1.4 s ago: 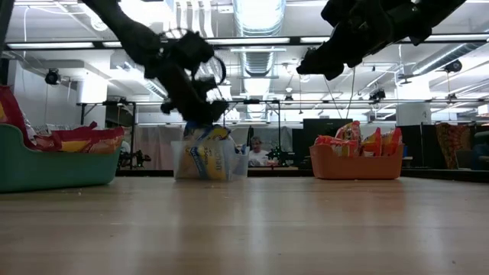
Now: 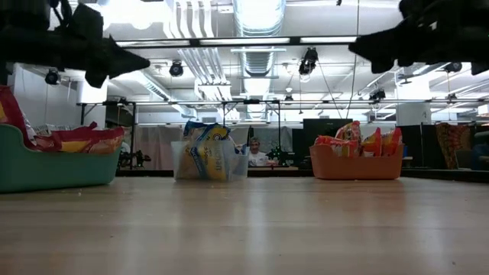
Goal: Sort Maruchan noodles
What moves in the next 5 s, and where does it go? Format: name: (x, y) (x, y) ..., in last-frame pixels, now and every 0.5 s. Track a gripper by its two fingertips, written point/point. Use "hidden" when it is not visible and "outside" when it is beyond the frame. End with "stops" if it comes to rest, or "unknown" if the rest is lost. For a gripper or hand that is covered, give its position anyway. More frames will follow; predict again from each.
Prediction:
robot's left gripper: (150, 62)/(150, 62) (141, 70)/(141, 70) (128, 63)/(128, 63) (123, 73)/(123, 73) (128, 90)/(128, 90) (129, 98)/(129, 98) stops
robot's right gripper: (353, 42)/(347, 47) (376, 36)/(369, 43) (385, 43)/(378, 48) (384, 57)/(377, 62) (377, 89)/(374, 93) stops

